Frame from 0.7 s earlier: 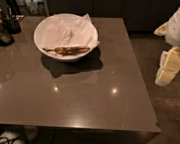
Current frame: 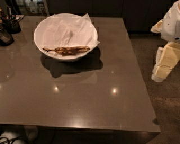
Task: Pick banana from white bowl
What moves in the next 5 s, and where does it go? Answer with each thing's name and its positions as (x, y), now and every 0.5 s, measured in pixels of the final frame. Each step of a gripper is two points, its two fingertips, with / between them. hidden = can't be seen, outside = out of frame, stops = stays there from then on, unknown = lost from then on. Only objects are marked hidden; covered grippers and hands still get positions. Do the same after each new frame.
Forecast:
robot gripper: (157, 80)/(152, 30) (145, 69)/(137, 27) (135, 61)/(126, 22) (124, 53)/(116, 17) (114, 46)/(106, 11) (109, 45)/(102, 10) (102, 45)/(97, 12) (96, 46)/(92, 15) (90, 46)/(88, 17) (84, 46)/(84, 19) (77, 47)/(79, 21)

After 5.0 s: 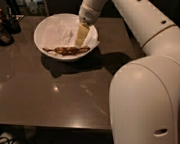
overripe brown banana: (68, 50) (68, 50) (68, 50) (68, 50) (68, 50) (68, 50) (68, 50) (68, 50) (69, 49) (70, 42) (69, 42)
robot gripper: (77, 47)/(79, 21) (72, 48)/(76, 23) (69, 50)/(73, 26) (68, 52)/(73, 28) (69, 53)/(74, 31) (70, 55)/(75, 34) (73, 55)/(76, 41) (75, 54)/(77, 46) (76, 52)/(77, 46) (78, 46)/(79, 40) (77, 47)/(78, 40)

